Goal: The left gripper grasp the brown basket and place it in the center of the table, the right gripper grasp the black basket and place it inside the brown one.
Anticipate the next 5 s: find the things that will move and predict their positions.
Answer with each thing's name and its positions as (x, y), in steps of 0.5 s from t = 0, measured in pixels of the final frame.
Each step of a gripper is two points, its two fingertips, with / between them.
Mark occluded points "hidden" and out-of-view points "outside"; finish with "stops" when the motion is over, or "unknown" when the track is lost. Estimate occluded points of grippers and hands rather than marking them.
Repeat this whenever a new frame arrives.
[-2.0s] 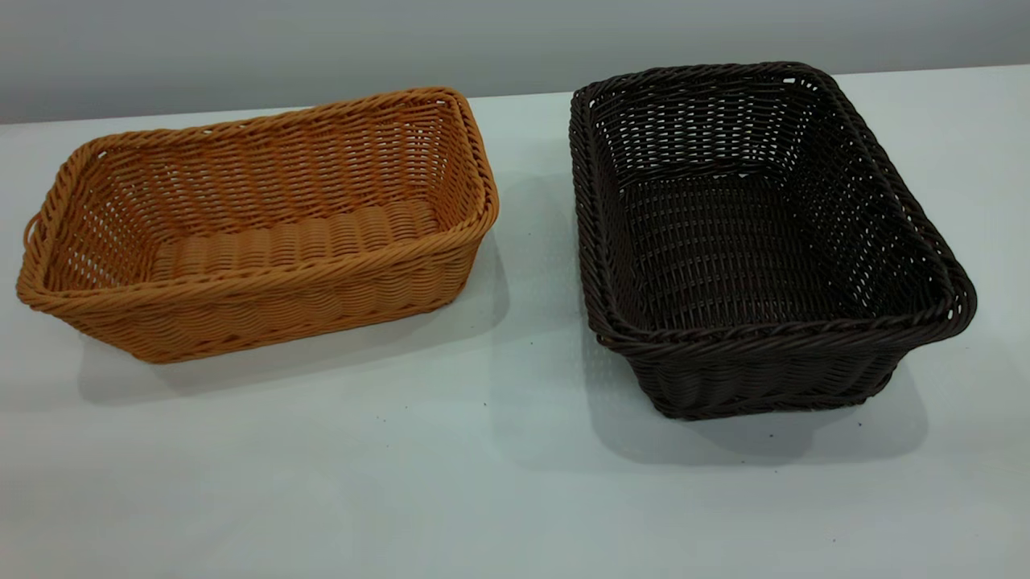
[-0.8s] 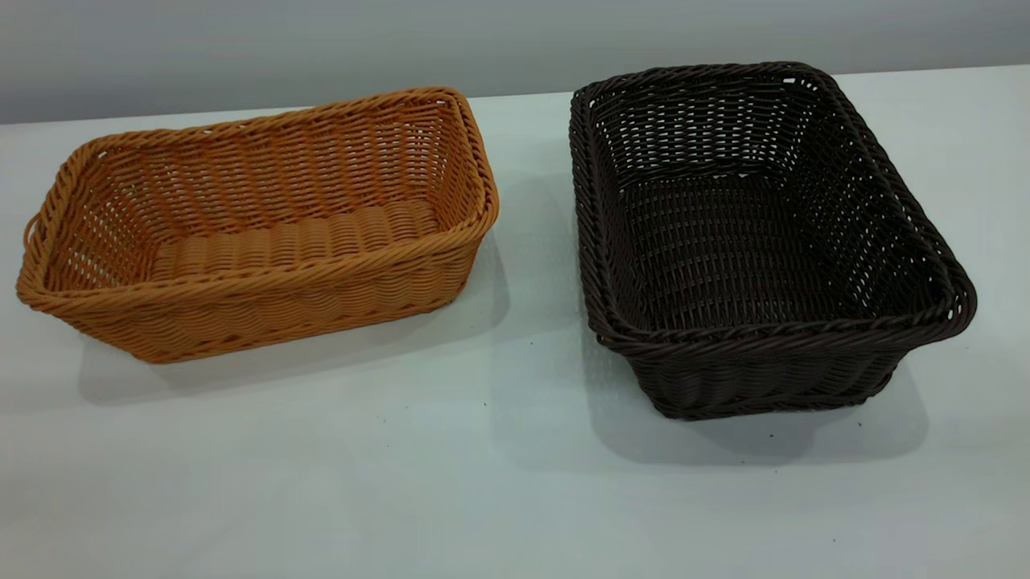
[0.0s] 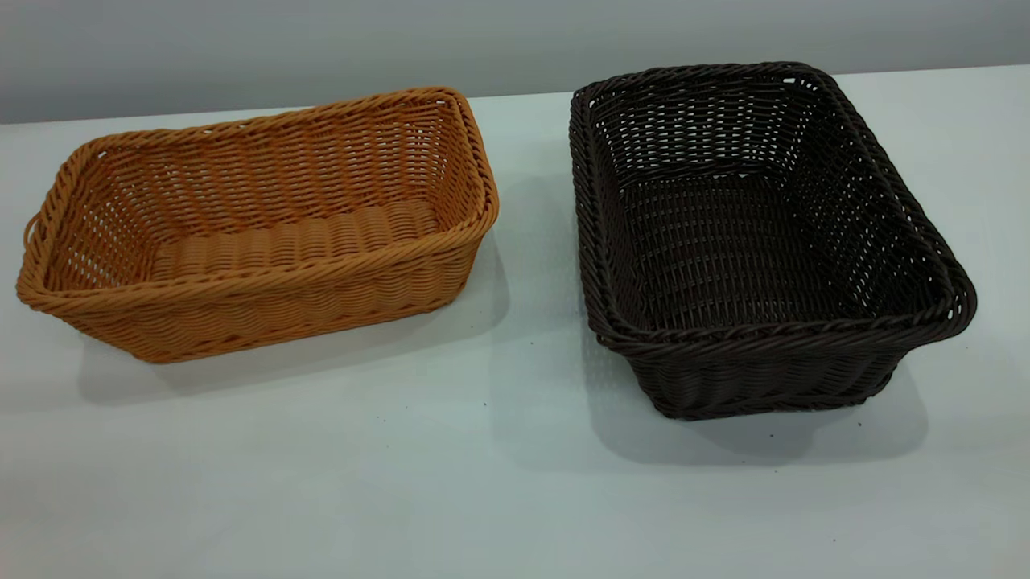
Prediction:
robot's left gripper: outside outside outside outside outside/(22, 132) (10, 71)/(64, 118) (9, 70)/(64, 117) (9, 72)/(63, 118) (5, 89)/(57, 136) outside/(48, 162) (1, 116)/(51, 164)
robot's right gripper: outside outside outside outside outside (963, 82)/(1000, 189) (774, 252)/(812, 341) (733, 291)/(773, 372) (705, 331)/(744, 404) (756, 355)/(774, 390) (762, 351)/(780, 386)

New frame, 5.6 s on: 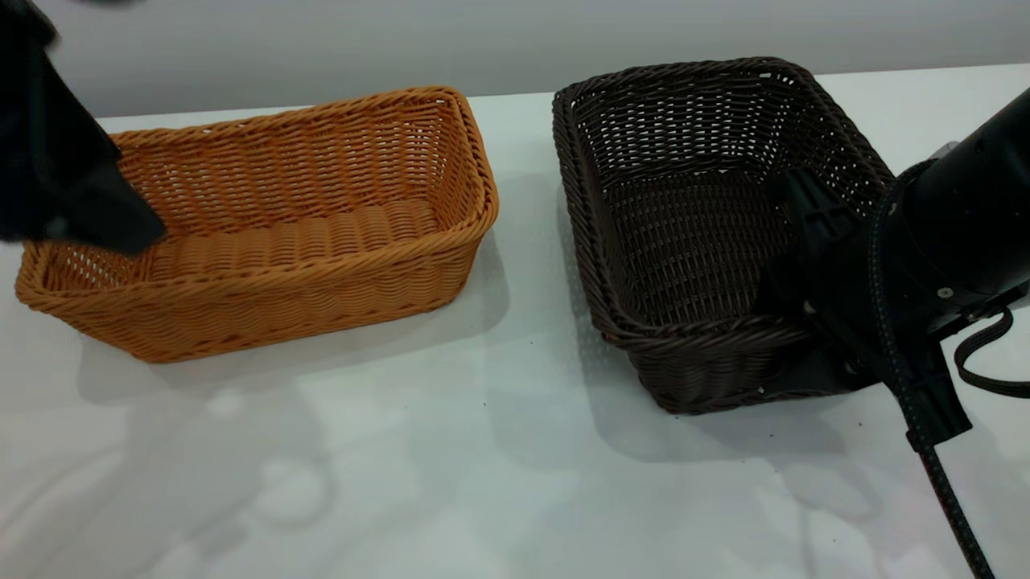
brown wicker basket: (270, 227) (270, 227) (270, 227) (262, 230) (273, 241) (358, 265) (436, 294) (514, 323) (547, 338) stops
black wicker basket: (745, 233) (736, 235) (727, 237) (723, 236) (765, 176) (834, 59) (819, 35) (803, 11) (784, 0) (763, 0) (690, 0)
robot's left gripper: (123, 182)/(154, 239) (192, 233)/(210, 292) (233, 266)/(245, 316) (246, 297)/(249, 311) (239, 331)/(241, 346) (345, 395)/(342, 412) (467, 438)/(465, 458) (507, 429)/(505, 448) (507, 406)/(503, 483) (537, 230)/(551, 333) outside
robot's right gripper: (743, 353)/(761, 389) (731, 354)/(751, 389) (725, 354)/(745, 390) (735, 354)/(756, 389) (781, 289)/(799, 324) (862, 124)/(877, 160) (848, 59)/(867, 94) (839, 54)/(858, 89) (838, 63)/(859, 97) (821, 16)/(843, 51) outside

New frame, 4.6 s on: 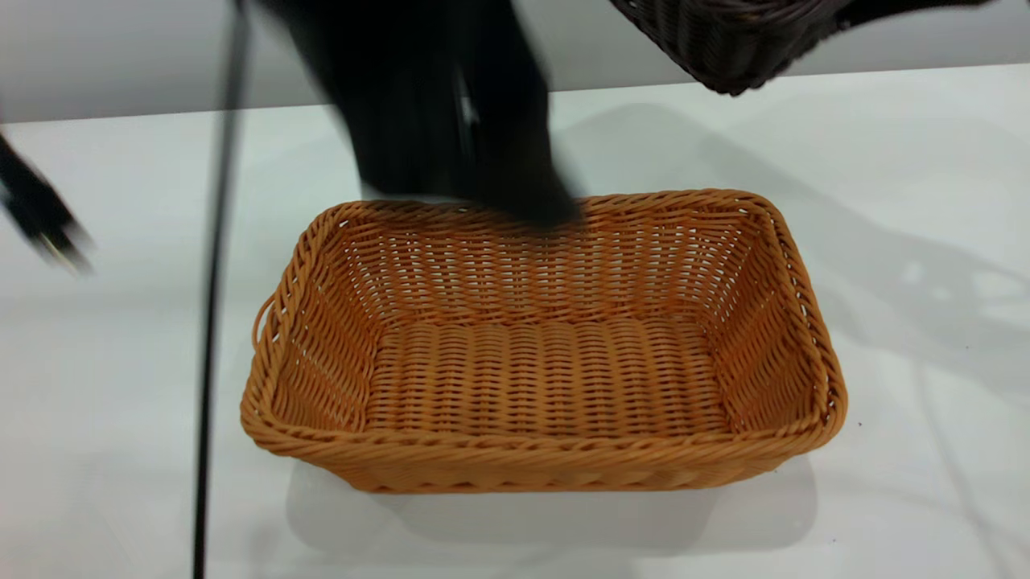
brown wicker basket: (544, 343) (544, 343) (544, 343) (544, 343) (544, 343) (544, 343) (542, 351) (533, 372) (529, 379) (525, 387) (521, 394)
black wicker basket: (756, 0) (662, 5) (523, 116) (525, 200) (532, 207) (527, 202) (539, 270) (529, 306) (527, 317) (524, 327) (521, 338)
robot's left gripper: (539, 90)/(565, 194) outside stops
robot's right gripper: outside/(837, 16) outside/(877, 11) (742, 129)/(771, 139) (739, 193)/(768, 202) (741, 202)/(773, 211) (739, 205)/(771, 215) (747, 252)/(779, 260) (733, 279)/(764, 284) (699, 276)/(765, 279) (687, 151)/(758, 151) (656, 60)/(687, 66)

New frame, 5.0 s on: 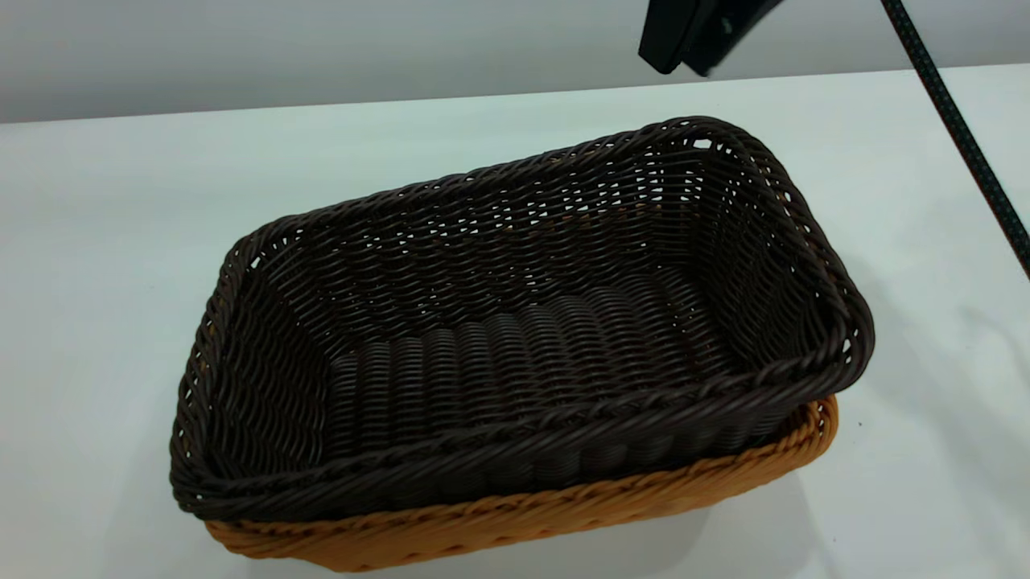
robot's right gripper: (656, 60)/(687, 66) outside outside stops

